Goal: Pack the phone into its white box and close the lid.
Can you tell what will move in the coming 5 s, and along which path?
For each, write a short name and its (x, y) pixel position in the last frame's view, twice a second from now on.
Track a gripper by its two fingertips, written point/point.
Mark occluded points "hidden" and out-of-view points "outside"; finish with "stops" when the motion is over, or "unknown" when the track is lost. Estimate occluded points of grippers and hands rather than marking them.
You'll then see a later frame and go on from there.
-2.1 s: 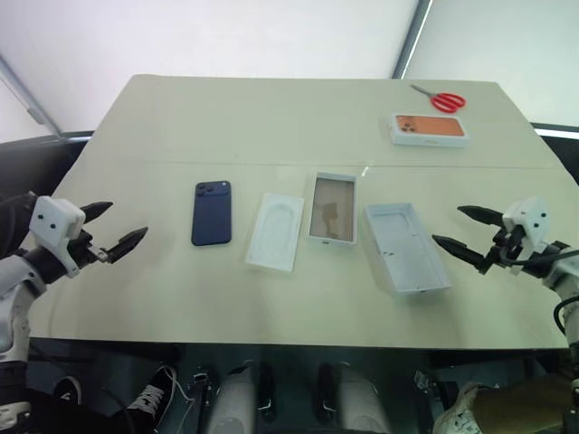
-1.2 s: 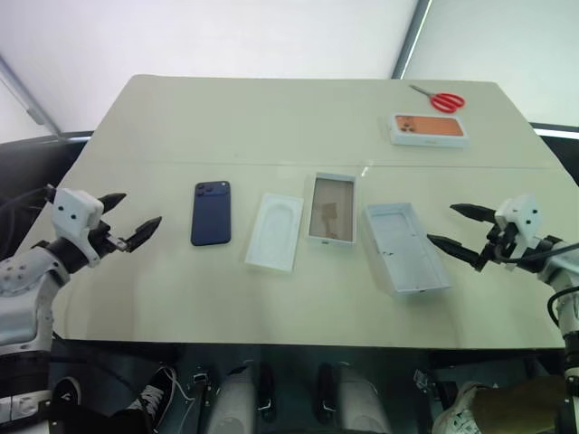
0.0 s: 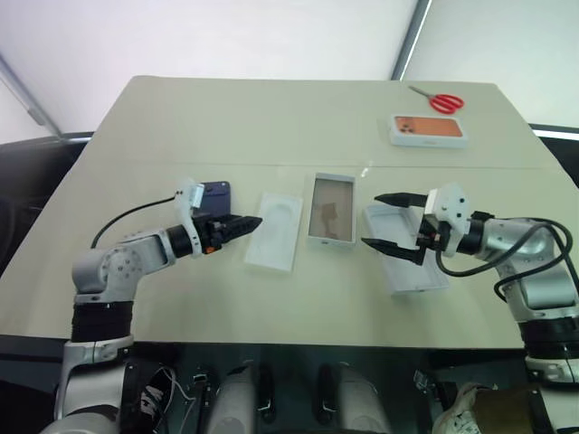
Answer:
white tray insert: (275, 231) (275, 231) (276, 231) (281, 231) (285, 229) (278, 228) (274, 228) (276, 228) (283, 226) (284, 215) (273, 195)
white box base with brown interior: (333, 210) (333, 210) (335, 210) (337, 211) (337, 211) (337, 210) (333, 210) (333, 210) (334, 210) (331, 210) (319, 210)
left gripper: (248, 218)/(263, 219) (265, 231)/(271, 228) (268, 235)/(274, 232) (268, 238)/(275, 236) (262, 237)/(267, 236) (245, 221)/(252, 216) (244, 220)/(252, 213) (261, 230)/(269, 224) (270, 237)/(276, 232) (269, 232)/(272, 230) (260, 214)/(262, 212)
right gripper: (374, 198)/(361, 239) (340, 199)/(330, 244) (339, 196)/(328, 242) (340, 195)/(329, 240) (337, 200)/(327, 243) (327, 220)/(319, 260) (328, 215)/(319, 252) (328, 211)/(318, 249) (328, 209)/(318, 247) (324, 212)/(314, 245) (311, 223)/(305, 244)

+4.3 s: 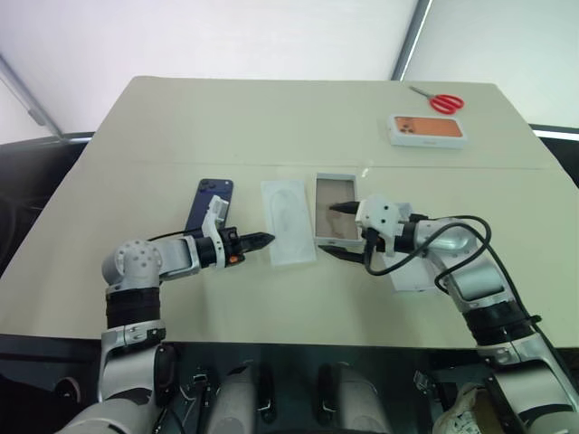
white tray insert: (289, 222) (277, 203) (266, 183) (263, 175) (273, 182) (303, 207) (303, 209) (303, 210) (304, 216) stops
white box base with brown interior: (337, 211) (324, 210) (311, 209) (303, 214) (303, 221) stops
left gripper: (273, 239)/(276, 237) (263, 221)/(266, 219) (254, 203)/(256, 201) (251, 195)/(253, 193) (260, 202)/(262, 200) (286, 223)/(289, 222) (287, 224)/(289, 223) (286, 223)/(289, 222) (283, 220)/(298, 209) (269, 212)/(280, 202) (255, 204)/(262, 195)
right gripper: (328, 207)/(318, 246) (316, 218)/(308, 244) (304, 229)/(299, 242) (304, 237)/(300, 248) (337, 215)/(328, 248) (350, 195)/(336, 225) (344, 189)/(327, 218) (341, 194)/(324, 222) (341, 193)/(323, 222) (322, 206)/(311, 224) (303, 219)/(299, 226)

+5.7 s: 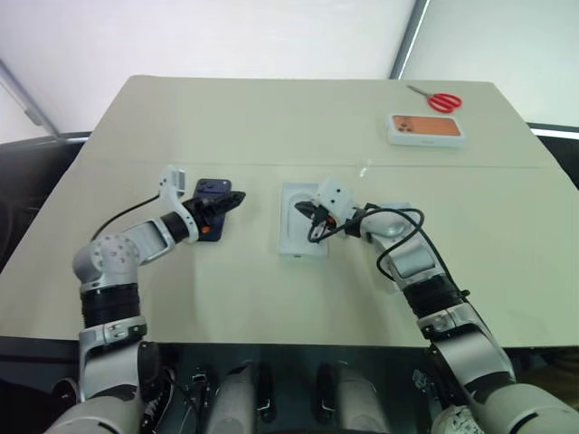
dark blue phone: (207, 210) (201, 212) (204, 212) (214, 212) (220, 213) (223, 212) (224, 211) (227, 209) (221, 206) (227, 191) (230, 195)
left gripper: (241, 201)/(246, 193) (193, 205)/(198, 198) (196, 211)/(203, 203) (206, 214)/(216, 207) (215, 217)/(225, 210) (221, 219)/(232, 211) (222, 220)/(231, 213) (222, 222)/(225, 217) (223, 217)/(227, 214) (232, 202)/(234, 199) (234, 205)/(236, 202)
right gripper: (295, 204)/(294, 207) (225, 204)/(224, 207) (225, 212)/(224, 215) (233, 212)/(232, 214) (240, 211)/(239, 213) (240, 211)/(239, 213) (240, 210)/(239, 213) (241, 210)/(240, 212) (241, 180)/(226, 204) (290, 227)/(289, 259) (301, 240)/(299, 265)

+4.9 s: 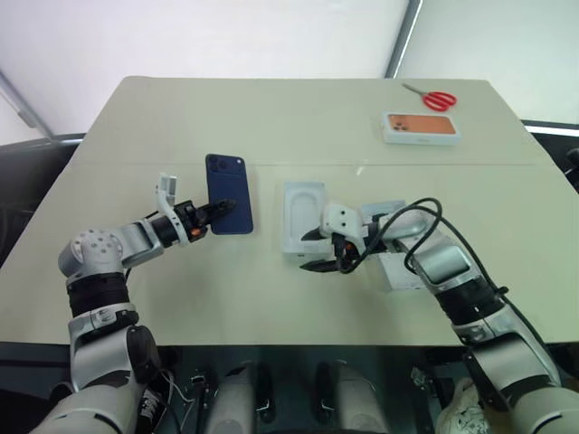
white tray insert: (306, 217) (309, 219) (299, 219) (276, 234) (284, 231) (284, 232) (285, 232) (285, 232) (282, 232) (286, 230) (289, 228)
white box base with brown interior: (306, 221) (309, 222) (299, 220) (279, 231) (283, 231) (284, 235) (285, 235) (285, 235) (282, 235) (286, 233) (289, 231)
right gripper: (300, 239)/(299, 267) (302, 243)/(300, 260) (294, 245)/(292, 252) (270, 262)/(269, 269) (279, 256)/(277, 281) (274, 244)/(271, 269) (269, 215)/(270, 218) (268, 232)/(268, 235) (273, 196)/(273, 199) (277, 201)/(277, 204) (282, 207)/(282, 209)

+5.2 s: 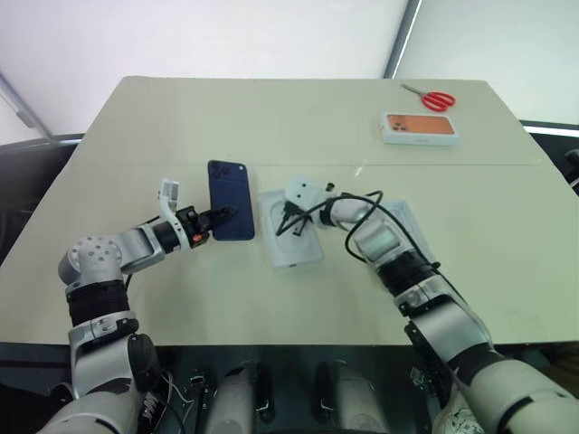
dark blue phone: (232, 201) (237, 201) (237, 202) (244, 200) (258, 204) (274, 215) (284, 220) (287, 222) (287, 224) (287, 225) (301, 226)
white box lid: (401, 246) (401, 246) (401, 246) (404, 247) (406, 248) (406, 248) (406, 248) (406, 248) (406, 248) (406, 248) (412, 249)
left gripper: (235, 212)/(238, 209) (240, 212)/(243, 209) (241, 212)/(243, 210) (247, 212)/(250, 209) (261, 216)/(264, 214) (276, 226)/(279, 224) (284, 227)/(291, 224) (277, 224)/(293, 214) (263, 220)/(274, 210) (255, 216)/(261, 211) (274, 224)/(275, 222)
right gripper: (283, 209)/(283, 212) (310, 203)/(310, 205) (332, 213)/(332, 215) (322, 245)/(322, 248) (317, 230)/(316, 235) (329, 192)/(322, 207) (332, 187)/(316, 220) (329, 187)/(314, 220) (326, 188)/(311, 220) (320, 205)/(311, 224) (326, 228)/(326, 231)

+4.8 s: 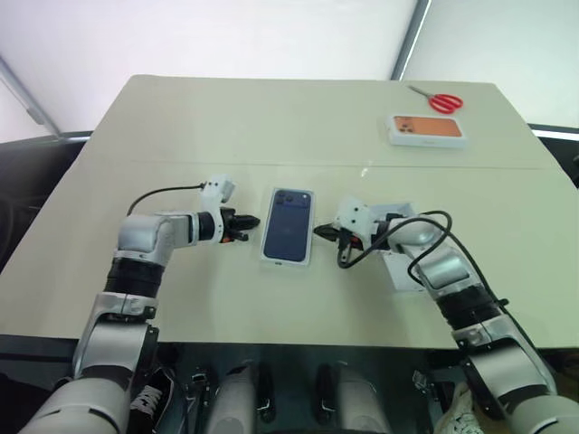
dark blue phone: (288, 225) (320, 226) (337, 225) (337, 224) (344, 222) (343, 221) stops
white tray insert: (288, 226) (320, 227) (337, 226) (337, 225) (344, 223) (343, 222) stops
white box base with brown interior: (288, 228) (320, 229) (337, 228) (337, 227) (344, 225) (343, 223) stops
white box lid: (406, 248) (421, 250) (435, 251) (435, 250) (440, 250) (442, 248) (441, 246) (441, 246) (441, 246) (441, 246) (423, 194)
left gripper: (259, 223)/(261, 221) (296, 226)/(298, 223) (313, 222)/(315, 221) (313, 224)/(315, 221) (319, 223)/(321, 221) (307, 221)/(308, 218) (282, 215)/(285, 212) (249, 194)/(266, 218) (254, 206)/(264, 245) (260, 212)/(268, 255) (258, 204)/(270, 243)
right gripper: (313, 229)/(313, 231) (346, 228)/(346, 231) (362, 228)/(362, 231) (362, 220)/(362, 223) (368, 218)/(368, 221) (371, 218)/(371, 221) (375, 205)/(375, 208) (422, 212)/(394, 227) (432, 247)/(397, 256) (412, 253)/(405, 256) (397, 202)/(393, 205)

